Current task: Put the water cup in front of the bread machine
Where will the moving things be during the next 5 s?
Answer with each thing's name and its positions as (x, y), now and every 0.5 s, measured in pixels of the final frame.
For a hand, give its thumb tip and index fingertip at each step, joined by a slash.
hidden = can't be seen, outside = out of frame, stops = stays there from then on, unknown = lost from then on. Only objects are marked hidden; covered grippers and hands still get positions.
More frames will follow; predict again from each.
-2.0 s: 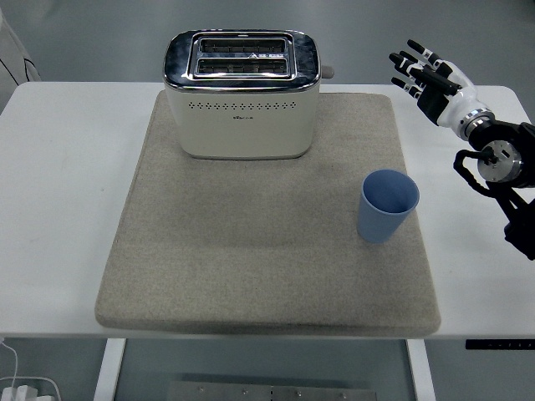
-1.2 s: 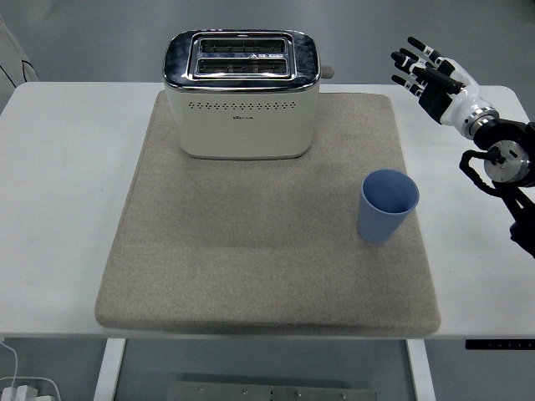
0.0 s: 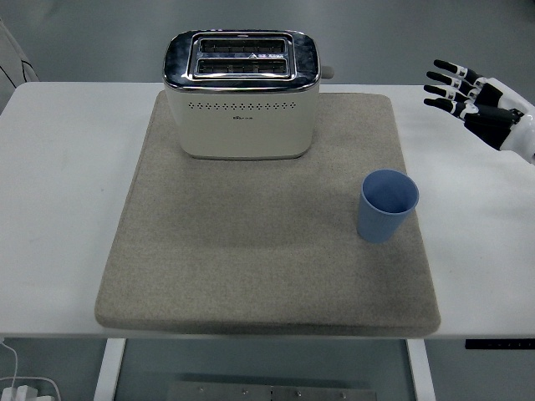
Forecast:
black and white robot hand: (425, 101)/(435, 62) (455, 134)/(459, 97) (493, 154)/(493, 114) (495, 161)/(491, 116) (494, 127)/(498, 81) (497, 102)/(518, 57) (478, 143)/(471, 90) (458, 192)/(439, 134) (425, 214)/(404, 157) (403, 218)/(384, 162) (381, 217)/(363, 161)

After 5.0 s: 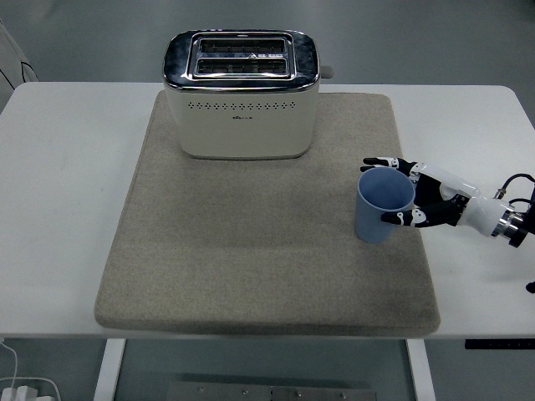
blue plastic cup: (383, 203) (367, 199) (327, 174) (233, 177) (229, 172) (232, 178) (233, 180) (235, 180) (240, 180) stops
black and white robot hand: (382, 217)/(364, 160) (367, 217)/(350, 162) (325, 189)/(309, 135) (226, 190)/(215, 136) (217, 182)/(217, 131) (220, 190)/(222, 138) (218, 192)/(222, 134) (216, 189)/(219, 129) (227, 173)/(228, 113) (266, 155)/(259, 95) (352, 127)/(344, 71)

